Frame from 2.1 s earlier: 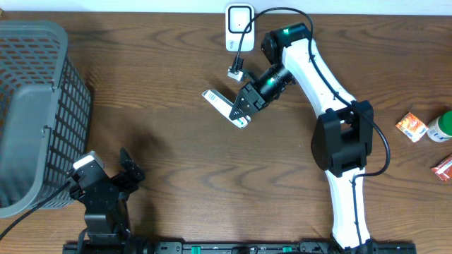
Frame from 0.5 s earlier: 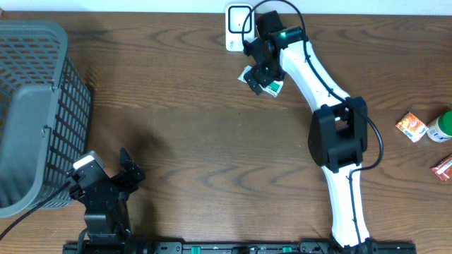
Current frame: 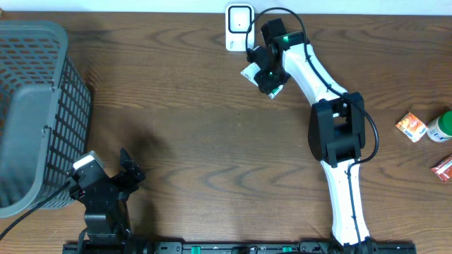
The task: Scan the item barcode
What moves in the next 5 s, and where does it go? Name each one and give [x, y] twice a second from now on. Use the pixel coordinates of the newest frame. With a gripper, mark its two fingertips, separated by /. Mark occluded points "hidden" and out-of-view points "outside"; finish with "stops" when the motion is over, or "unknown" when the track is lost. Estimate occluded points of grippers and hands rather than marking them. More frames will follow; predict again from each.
white and green carton: [262, 80] [251, 95] [233, 95] [234, 75] [246, 45] [255, 26] [259, 23] [264, 20] [281, 17] [306, 16] [392, 72]
right gripper: [262, 90]/[268, 82] [252, 104]/[258, 97] [235, 105]/[240, 98] [235, 86]/[241, 78] [243, 51]/[252, 45] [249, 26]/[259, 22] [254, 25]/[263, 19] [259, 23]/[268, 17] [276, 22]/[285, 15] [300, 20]/[310, 13] [374, 71]/[398, 71]

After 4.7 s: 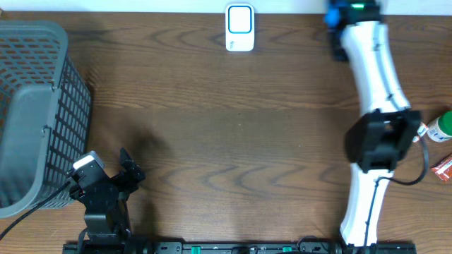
white and green carton: [342, 16] [426, 110] stops
right gripper: [336, 20]/[346, 13] [399, 105]/[432, 110] [383, 34]/[410, 60] [386, 85]/[425, 105] [389, 136]/[440, 150] [380, 158]/[438, 166] [354, 137]/[410, 140] [343, 132]/[395, 133] [342, 136]/[390, 138] [341, 140]/[385, 144] [340, 140]/[383, 145]

